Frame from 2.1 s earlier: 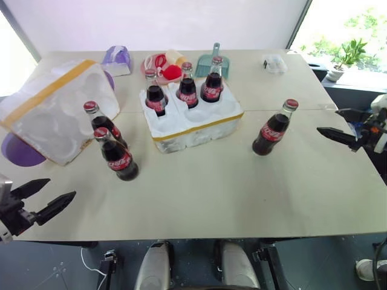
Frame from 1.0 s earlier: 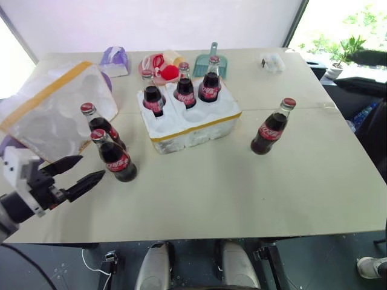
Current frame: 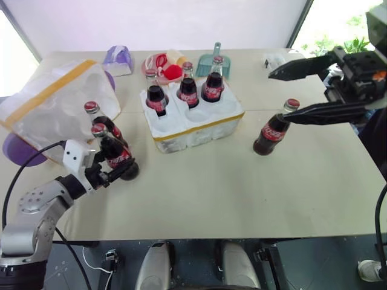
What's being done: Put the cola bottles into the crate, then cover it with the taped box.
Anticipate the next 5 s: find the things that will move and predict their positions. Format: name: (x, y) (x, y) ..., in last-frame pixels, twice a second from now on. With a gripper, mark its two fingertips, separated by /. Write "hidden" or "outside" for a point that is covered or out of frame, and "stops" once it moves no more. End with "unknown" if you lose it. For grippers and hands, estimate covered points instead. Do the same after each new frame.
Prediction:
glass cola bottle: (116, 153) (154, 114) (188, 84) (202, 87) (205, 93) (200, 105) stops
glass cola bottle: (109, 129) (109, 129) (109, 129) (109, 129) (109, 129) (109, 129) (109, 129) (110, 129) (113, 128) (120, 121) (154, 100)
left gripper: (114, 150)/(134, 159) (153, 114)/(174, 125) (188, 88)/(208, 99) (198, 91)/(217, 100) (201, 96)/(218, 107) (189, 106)/(209, 119) (134, 121)/(159, 135) (88, 127)/(118, 133) (104, 122)/(129, 129) (117, 115)/(138, 124) (152, 94)/(171, 105)
right gripper: (268, 76)/(282, 117) (262, 80)/(271, 118) (258, 81)/(261, 117) (260, 81)/(257, 115) (262, 81)/(254, 112) (258, 83)/(249, 112) (252, 82)/(244, 111) (247, 81)/(240, 109) (248, 79)/(240, 108) (251, 80)/(242, 108) (253, 81)/(243, 109)

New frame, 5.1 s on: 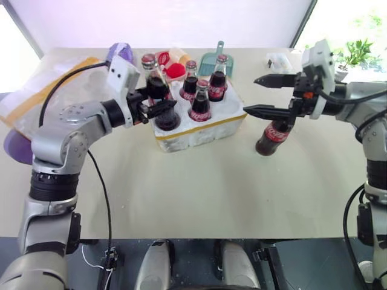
glass cola bottle: (161, 95) (163, 105) (166, 114) stops
glass cola bottle: (275, 129) (275, 129) (275, 129) (275, 129) (278, 129) (283, 114) (272, 66) (226, 89) (225, 95) (225, 98) (225, 98)
left gripper: (158, 90)/(177, 101) (157, 86)/(176, 100) (154, 79)/(174, 95) (166, 103)/(182, 126) (181, 125)/(194, 152) (182, 122)/(196, 148) (177, 119)/(191, 144) (169, 115)/(184, 139) (65, 118)/(85, 140) (3, 120)/(25, 141) outside
right gripper: (253, 81)/(243, 109) (264, 84)/(253, 112) (276, 85)/(265, 116) (291, 120)/(274, 135) (296, 132)/(273, 136) (285, 112)/(262, 115) (267, 68)/(246, 73) (227, 92)/(209, 100) (257, 73)/(245, 94) (272, 58)/(268, 93) (267, 52)/(270, 98)

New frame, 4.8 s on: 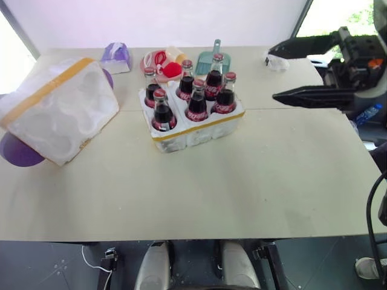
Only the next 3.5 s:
white foam box with yellow tape: (59, 111) (59, 111) (60, 70) (148, 12) (188, 46) (194, 67) (194, 79) (194, 89)
left gripper: outside (15, 126)/(38, 147) (20, 96)/(40, 114) (97, 39)/(108, 56) (135, 61)/(141, 77) (130, 80)/(138, 98) (111, 101)/(122, 123) (73, 106)/(83, 126)
right gripper: (268, 52)/(272, 97) (265, 53)/(267, 100) (268, 69)/(267, 109) (275, 77)/(267, 111) (276, 70)/(266, 102) (277, 75)/(267, 105) (280, 83)/(269, 112) (284, 96)/(275, 123)

